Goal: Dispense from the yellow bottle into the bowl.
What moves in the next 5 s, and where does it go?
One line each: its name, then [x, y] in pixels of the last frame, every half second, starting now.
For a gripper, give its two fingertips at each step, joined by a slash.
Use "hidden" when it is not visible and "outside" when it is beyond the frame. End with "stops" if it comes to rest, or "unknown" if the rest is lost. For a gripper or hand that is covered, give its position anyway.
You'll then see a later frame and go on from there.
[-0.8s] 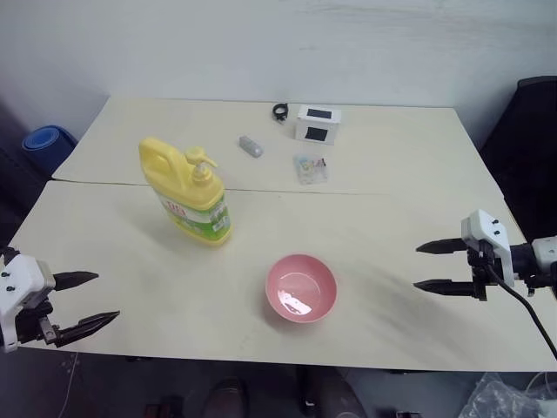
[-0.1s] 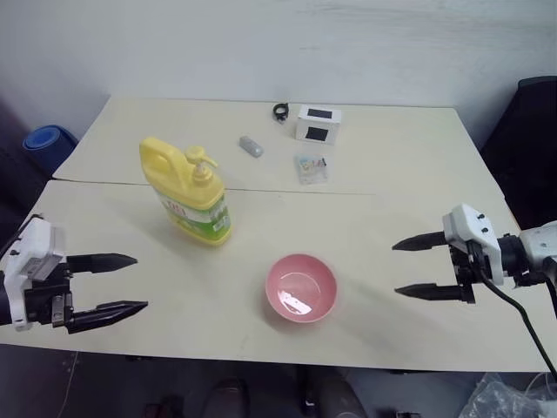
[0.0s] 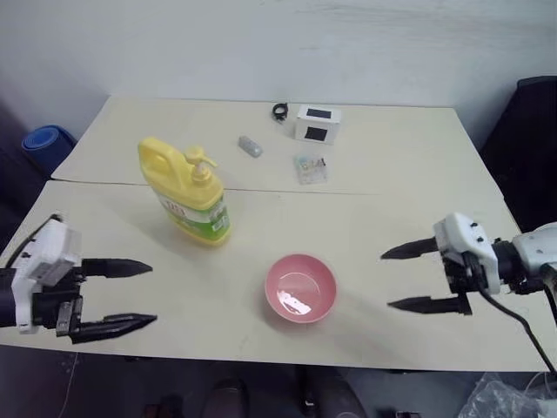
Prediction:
pink bowl: [300, 288] [300, 288] [300, 288] [291, 266] [269, 221] [246, 176] [238, 172] [224, 171] [222, 170] [225, 173] [227, 175]
left gripper: [153, 269]/[158, 317] [184, 279]/[181, 334] [197, 281]/[193, 338] [193, 252]/[190, 300] [178, 193]/[177, 218] [164, 133]/[164, 137] [177, 134]/[177, 137] [179, 131]/[179, 134] [170, 134]/[171, 137] [172, 142]/[173, 145] [180, 145]/[180, 149]
right gripper: [380, 257]/[387, 304] [323, 291]/[328, 324] [298, 307]/[301, 328] [288, 293]/[289, 302] [270, 246]/[270, 257] [252, 198]/[252, 212] [247, 189]/[245, 207] [237, 190]/[234, 209] [236, 189]/[233, 208] [239, 192]/[237, 212] [242, 195]/[239, 215]

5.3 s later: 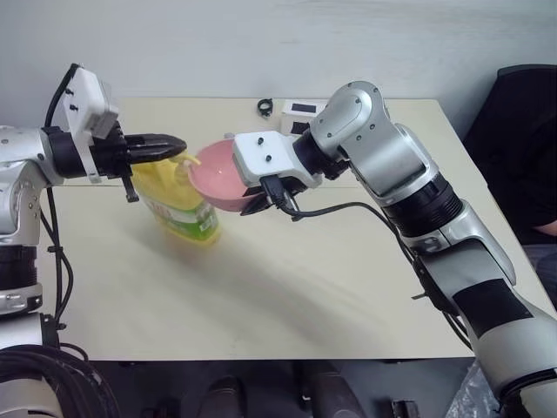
pink bowl: [227, 175] [227, 175] [226, 176] [225, 176] [226, 179] [225, 182] [221, 188] [220, 191] [231, 193] [285, 210] [314, 233]
left gripper: [185, 143]/[186, 146] [188, 130]/[189, 133] [194, 133]/[195, 136] [200, 136]/[200, 139] [199, 138]/[199, 142] [199, 141]/[199, 144] [200, 145]/[200, 148] [198, 147]/[199, 151] [172, 136]/[177, 152] [101, 152]/[116, 206] [111, 266]/[124, 327]
right gripper: [242, 196]/[239, 215] [241, 196]/[239, 215] [241, 196]/[239, 216] [240, 197]/[238, 216] [241, 200]/[239, 219] [240, 202]/[238, 221] [237, 207]/[235, 226] [236, 211]/[234, 230] [246, 214]/[244, 232] [288, 231]/[285, 245] [305, 255]/[305, 266]

